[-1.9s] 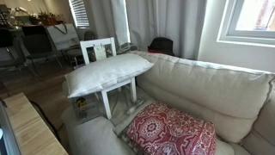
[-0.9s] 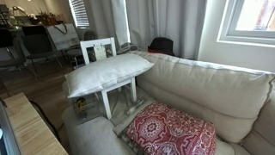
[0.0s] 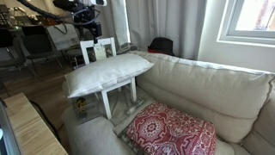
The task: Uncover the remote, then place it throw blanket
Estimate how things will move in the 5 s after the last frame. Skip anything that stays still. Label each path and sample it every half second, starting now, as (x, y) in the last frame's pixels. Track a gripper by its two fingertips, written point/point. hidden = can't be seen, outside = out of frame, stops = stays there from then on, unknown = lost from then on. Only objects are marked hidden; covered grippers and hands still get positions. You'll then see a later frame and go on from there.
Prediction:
off-white pillow: (108, 74) (108, 74) (108, 74) (108, 74) (108, 74) (108, 74) (108, 74) (107, 73) (105, 72) (102, 70) (97, 63)
gripper: (96, 42)/(83, 38) (96, 49)/(83, 43) (96, 49)/(83, 42) (97, 49)/(84, 42) (107, 63)/(93, 56) (114, 73)/(102, 64) (121, 79)/(111, 69) (123, 80)/(115, 69) (120, 78)/(117, 73) (117, 71)/(116, 70) (104, 54)/(103, 53)

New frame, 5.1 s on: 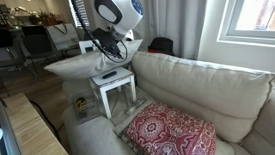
off-white pillow: (96, 62) (95, 57) (95, 57) (96, 56) (93, 54) (93, 53) (93, 52) (94, 51) (96, 51) (97, 52) (96, 53)
gripper: (103, 52)/(101, 51) (102, 43)/(101, 42) (103, 43)/(102, 42) (104, 39)/(103, 38) (101, 29)/(100, 28) (100, 31)/(99, 30) (104, 33)/(103, 32) (100, 30)/(99, 29) (107, 30)/(106, 30) (107, 29)/(106, 28) (107, 28)/(106, 27)

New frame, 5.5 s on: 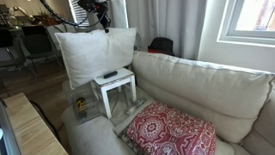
gripper: (107, 32)/(106, 32) (107, 32)/(106, 32) (98, 31)/(98, 31) (99, 32)/(99, 31) (100, 32)/(99, 31) (101, 30)/(100, 29) (99, 32)/(98, 31) (99, 33)/(94, 30) (102, 32)/(93, 27) (105, 29)/(95, 24) (107, 23)/(95, 19)

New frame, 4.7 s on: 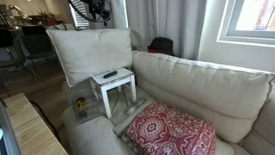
gripper: (106, 26)/(96, 21) (107, 28)/(95, 24) (105, 42)/(92, 38) (104, 43)/(90, 39) (102, 59)/(89, 54) (108, 66)/(96, 63) (110, 73)/(98, 71) (113, 76)/(102, 73) (116, 75)/(107, 72) (116, 76)/(111, 74) (118, 75)/(114, 74)

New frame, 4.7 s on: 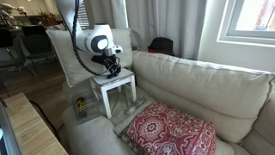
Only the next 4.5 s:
black remote control: (113, 74) (115, 73) (116, 71) (119, 73) (131, 86) (141, 98) (144, 104) (147, 111) (150, 115) (150, 115)
gripper: (117, 76)/(112, 75) (120, 73)/(116, 72) (120, 72)/(116, 71) (121, 72)/(117, 71) (135, 83)/(131, 81) (147, 102)/(142, 99) (153, 114)/(148, 110) (158, 113)/(151, 108) (158, 98)/(149, 91) (145, 84)/(135, 77)

